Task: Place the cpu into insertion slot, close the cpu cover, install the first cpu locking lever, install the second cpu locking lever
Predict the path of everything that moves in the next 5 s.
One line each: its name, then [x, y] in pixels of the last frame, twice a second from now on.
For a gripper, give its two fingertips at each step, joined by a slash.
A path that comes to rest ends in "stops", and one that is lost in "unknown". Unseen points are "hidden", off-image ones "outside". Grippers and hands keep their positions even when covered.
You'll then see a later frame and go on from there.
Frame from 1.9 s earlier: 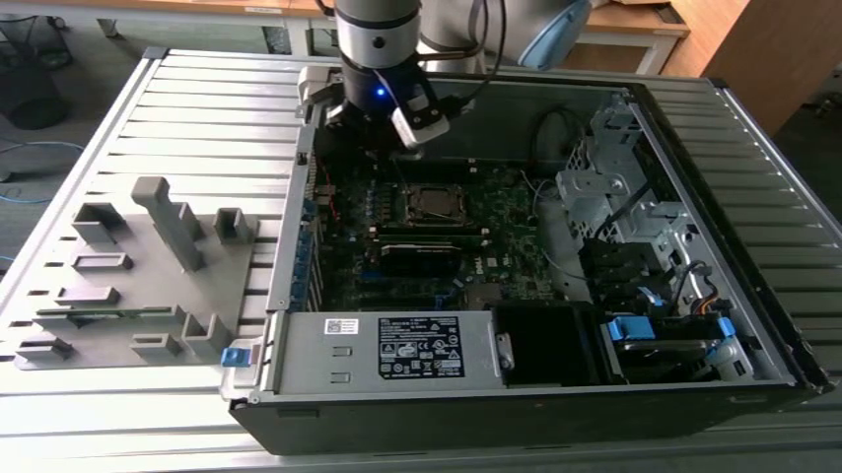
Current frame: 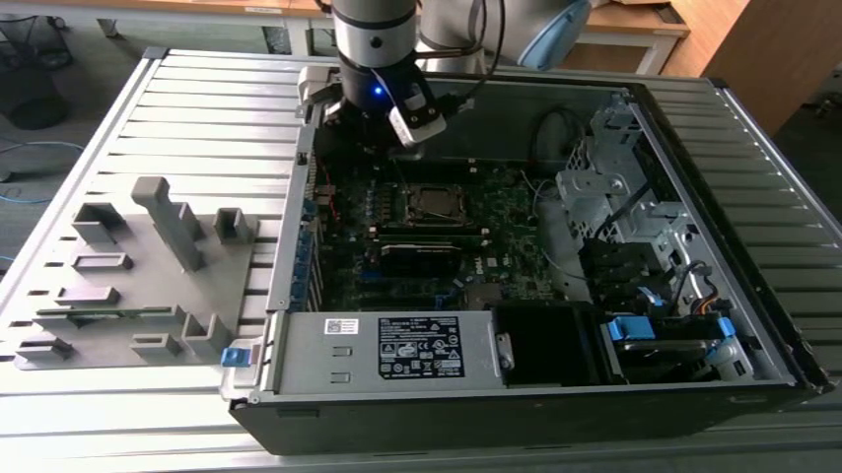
metal CPU locking lever: [399, 171] [399, 171] [399, 171] [399, 171] [399, 171] [400, 170] [402, 169] [406, 167] [418, 170] [428, 172] [428, 172]
gripper: [384, 166]/[383, 166] [384, 164]/[383, 164] [384, 163]/[383, 163] [384, 162]/[383, 162] [386, 162]/[385, 162] [389, 162]/[389, 162] [394, 162]/[393, 162] [400, 162]/[400, 162] [407, 163]/[407, 163] stops

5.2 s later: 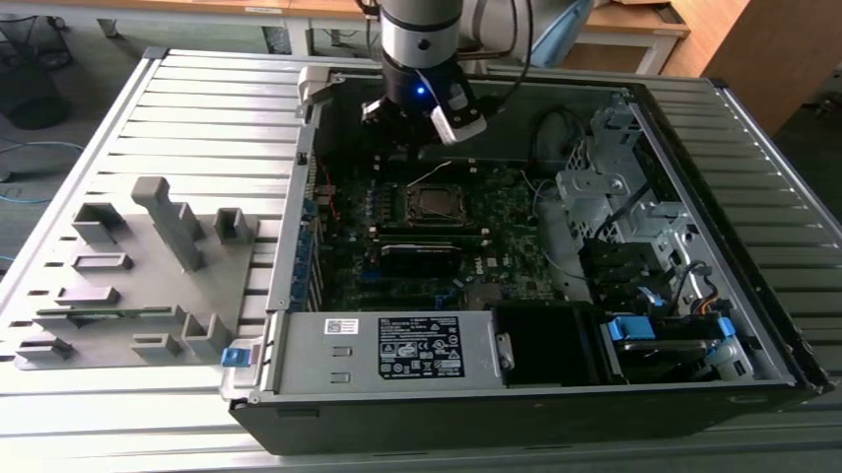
gripper: [414, 163]/[414, 163] [419, 165]/[418, 165] [421, 167]/[421, 167] [422, 168]/[422, 168] [425, 168]/[424, 168] [427, 169]/[427, 169] stops

